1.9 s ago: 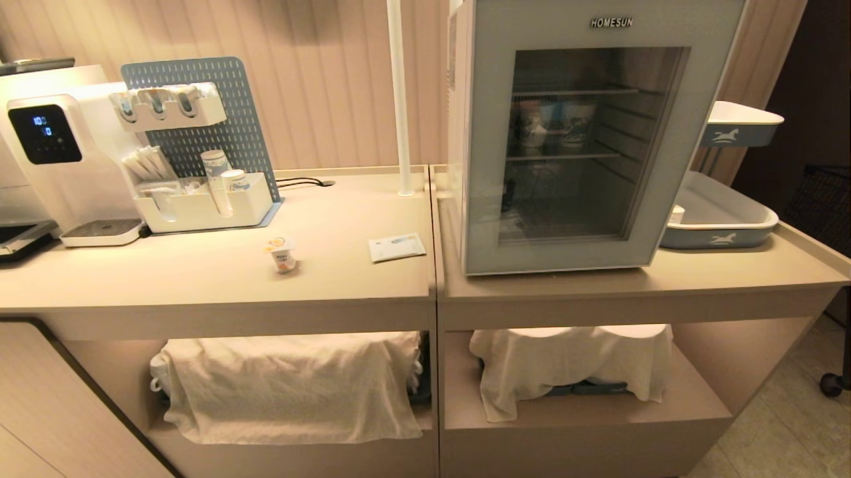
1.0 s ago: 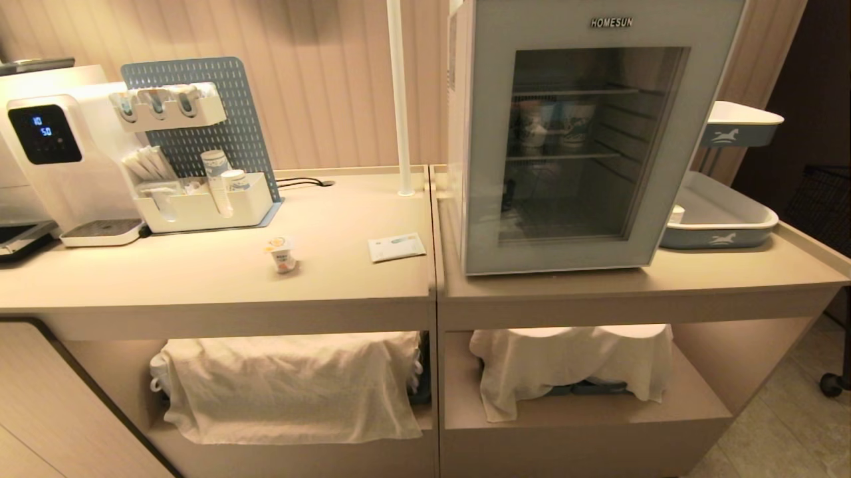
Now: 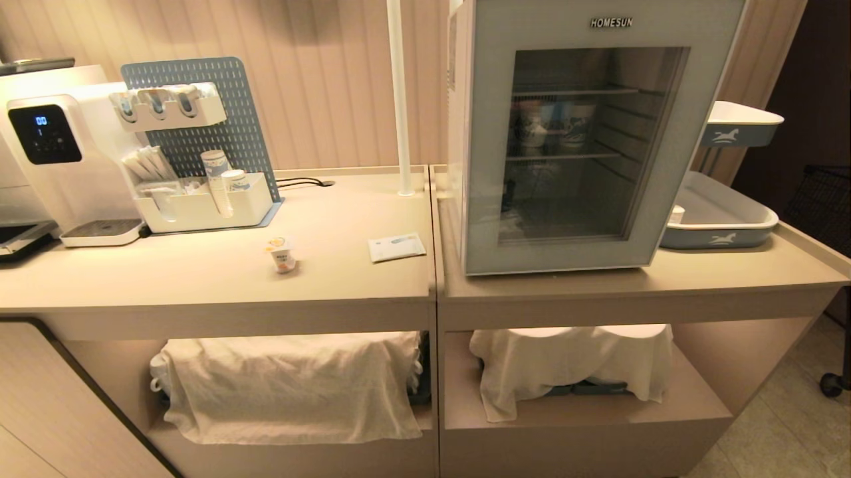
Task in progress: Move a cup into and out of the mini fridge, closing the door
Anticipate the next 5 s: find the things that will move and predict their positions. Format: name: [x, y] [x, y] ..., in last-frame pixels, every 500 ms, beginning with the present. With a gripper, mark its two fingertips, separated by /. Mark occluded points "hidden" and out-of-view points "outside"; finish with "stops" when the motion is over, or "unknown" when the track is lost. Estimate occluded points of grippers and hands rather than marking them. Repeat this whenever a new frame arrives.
mini fridge glass door: [588, 138] [547, 139] [505, 139] [478, 139] [451, 139] [440, 139] stops
robot's left gripper: outside outside outside outside outside outside outside outside [34, 298]/[38, 298] [168, 192]/[170, 192] [213, 188]/[215, 187]

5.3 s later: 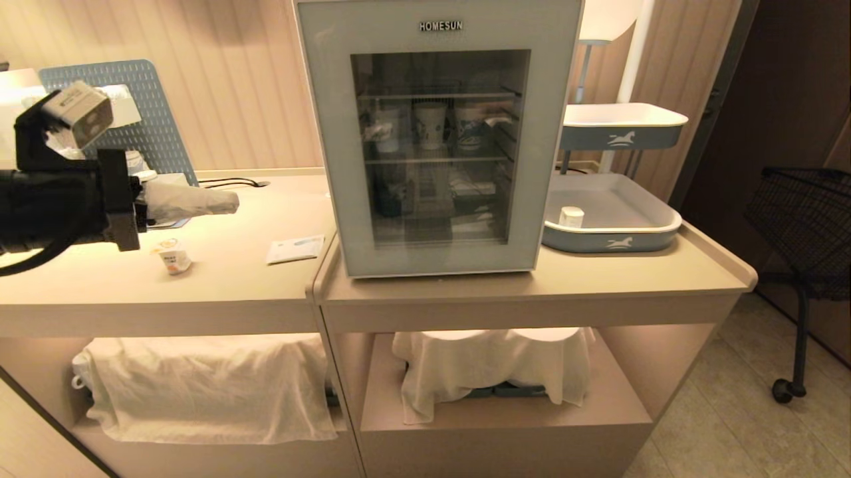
robot's left gripper: [233, 193]/[234, 191] [256, 191]/[256, 189] [284, 200]/[284, 200] [304, 195]/[304, 195] [323, 202]/[323, 202] [316, 177]/[317, 178] [305, 174]/[308, 176] [306, 176]/[321, 185] [312, 189]/[330, 199] [322, 188]/[342, 200] [326, 172]/[346, 185]

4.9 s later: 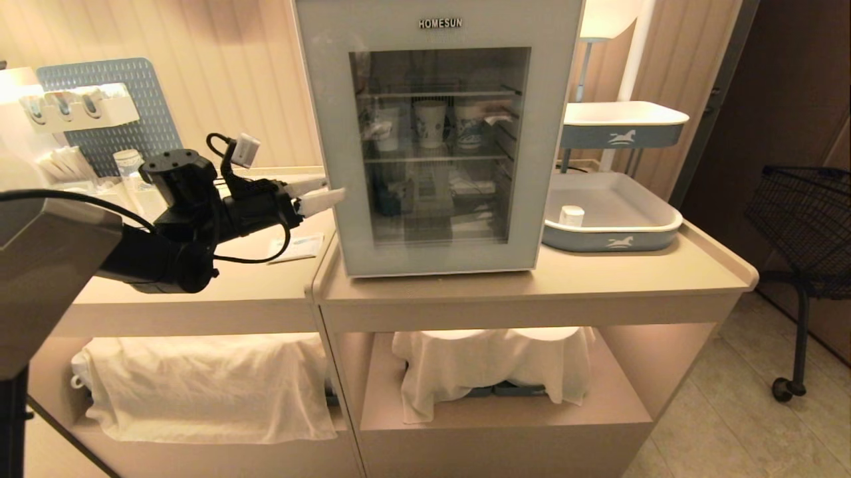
robot's left gripper: [326, 174]/[346, 187] [329, 171]/[350, 184] [339, 174]/[360, 188] [346, 181]/[366, 195] [349, 183]/[370, 196] [351, 185]/[371, 198] [353, 184]/[373, 199] [341, 181]/[363, 195] [317, 191]/[342, 200] [301, 188]/[321, 196] [286, 184]/[287, 184]

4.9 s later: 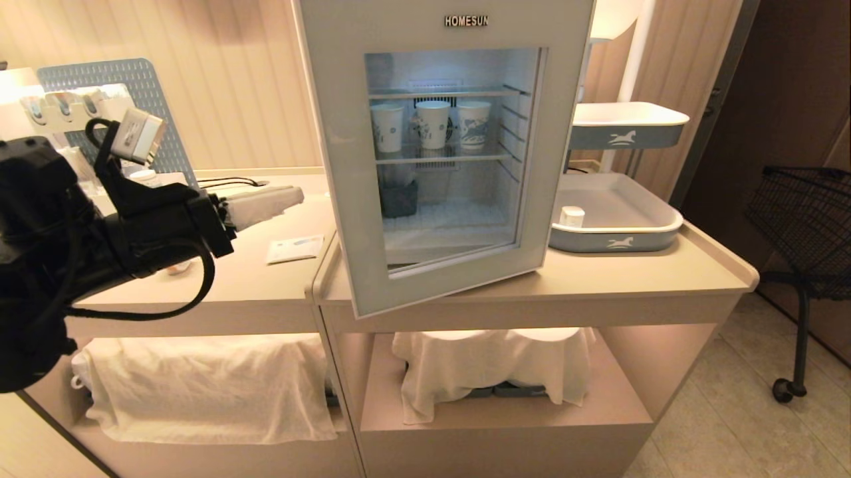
mini fridge glass door: [452, 150] [452, 150] [452, 150] [452, 150] [453, 151] [455, 153] [457, 155] [459, 157] [466, 161] [479, 170] [493, 176]
robot's left gripper: [290, 184]/[297, 186] [271, 188]/[272, 188] [275, 190]/[277, 190] [313, 189]/[315, 190] [338, 192]/[340, 192] [339, 187]/[341, 187] [336, 181]/[338, 181] [337, 185]/[339, 185] [349, 183]/[351, 183] [376, 183]/[378, 183] [407, 188]/[409, 188]

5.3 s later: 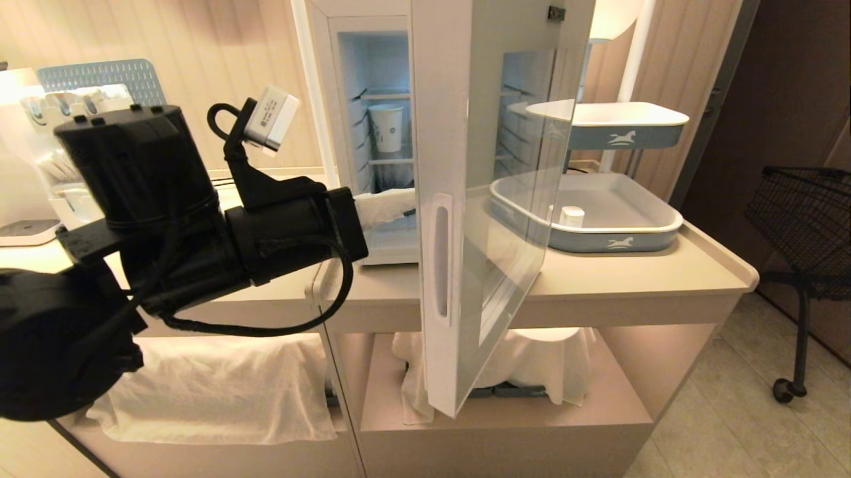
mini fridge glass door: [500, 179] [518, 185] [529, 188] [575, 192] [626, 197] [661, 199] stops
robot's left gripper: [418, 188]/[420, 188] [462, 176]/[464, 176] [502, 179]/[505, 178] [552, 180]/[555, 180] [604, 178]/[608, 178] [653, 183]/[657, 183] [657, 192]/[661, 192] [584, 228]/[588, 228] [425, 255]/[427, 256] [300, 252]/[302, 252] [226, 311]/[228, 312]

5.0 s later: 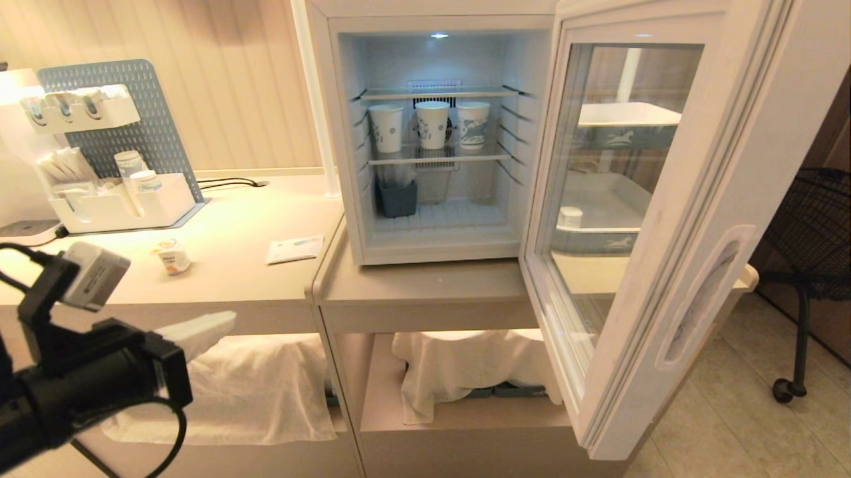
mini fridge glass door: [657, 198] [657, 198] [657, 198] [657, 198] [657, 198] [657, 198] [657, 198] [657, 198] [682, 198] [747, 197] [795, 195]
robot's left gripper: [226, 311]/[228, 312] [147, 414]/[150, 415] outside outside outside outside stops

